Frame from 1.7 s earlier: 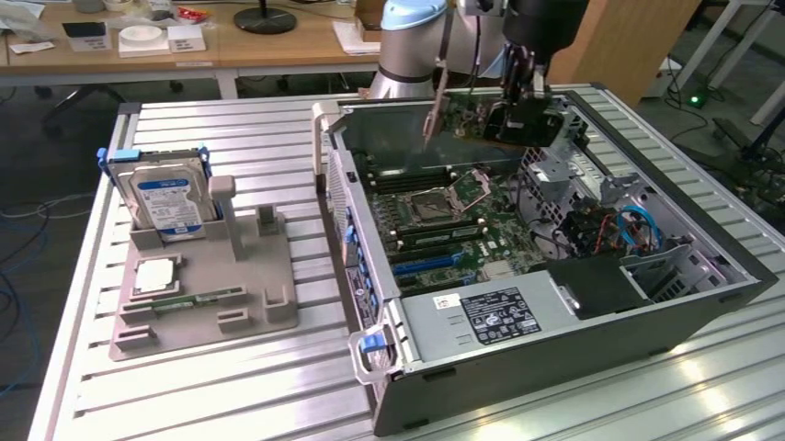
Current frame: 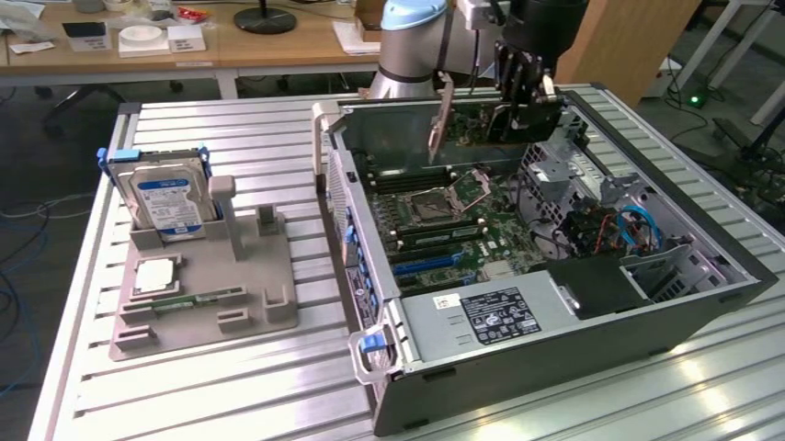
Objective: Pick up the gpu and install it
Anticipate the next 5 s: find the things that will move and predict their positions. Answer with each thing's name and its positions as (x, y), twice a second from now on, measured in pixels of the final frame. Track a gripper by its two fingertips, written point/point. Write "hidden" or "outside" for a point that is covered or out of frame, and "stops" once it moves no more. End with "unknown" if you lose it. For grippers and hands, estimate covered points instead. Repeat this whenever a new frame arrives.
graphics card with metal bracket: (497, 123) (497, 125) (497, 127) (495, 130) (494, 134) (492, 137) (490, 140) (487, 143) (485, 147) (482, 150) (479, 153)
gripper: (504, 130)/(509, 140) (503, 132)/(509, 141) (503, 134)/(509, 144) (501, 138)/(507, 147) (499, 141)/(504, 150) (498, 144)/(503, 153) (497, 146)/(502, 155) (495, 148)/(501, 158) (494, 150)/(499, 160) (492, 153)/(497, 163) (488, 156)/(493, 166)

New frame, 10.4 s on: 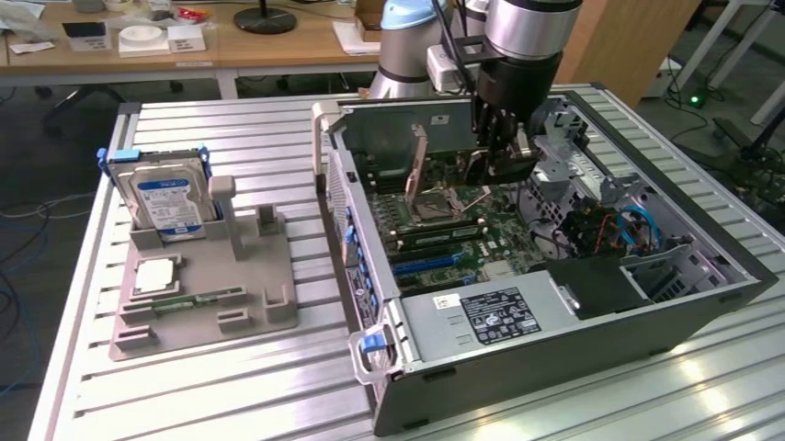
graphics card with metal bracket: (472, 168) (471, 170) (468, 176) (466, 181) (464, 183) (461, 185) (459, 189) (457, 194) (455, 200) (453, 206) (450, 210)
gripper: (482, 172)/(487, 183) (481, 175)/(486, 185) (479, 180)/(484, 191) (477, 184)/(481, 195) (477, 185)/(482, 196) (476, 186)/(480, 196) (470, 189)/(474, 200) (469, 194)/(473, 205) (467, 201)/(472, 212) (464, 207)/(468, 218) (462, 210)/(467, 221)

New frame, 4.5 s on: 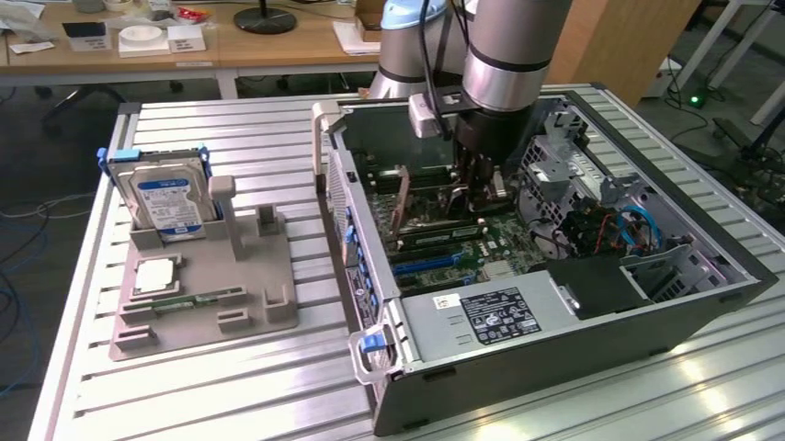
graphics card with metal bracket: (453, 206) (450, 210) (446, 213) (443, 217) (441, 220) (440, 224) (439, 226) (439, 229) (438, 231) stops
gripper: (464, 207)/(468, 218) (462, 210)/(467, 221) (460, 213)/(464, 224) (452, 217)/(456, 228) (453, 222)/(457, 233) (452, 225)/(456, 236) (451, 227)/(455, 237) (452, 230)/(456, 241) stops

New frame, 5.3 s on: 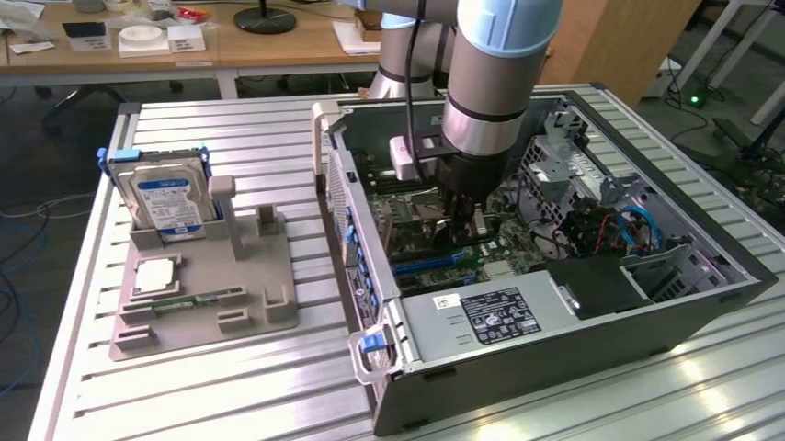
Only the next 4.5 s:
graphics card with metal bracket: (435, 235) (435, 237) (435, 239) (435, 240) (434, 242) (433, 244) (431, 245) (430, 247) stops
gripper: (449, 236)/(453, 247) (451, 241)/(455, 252) (451, 241)/(455, 252) (450, 243)/(454, 254) (448, 245)/(452, 256) (444, 247)/(448, 257) (441, 249)/(445, 259) stops

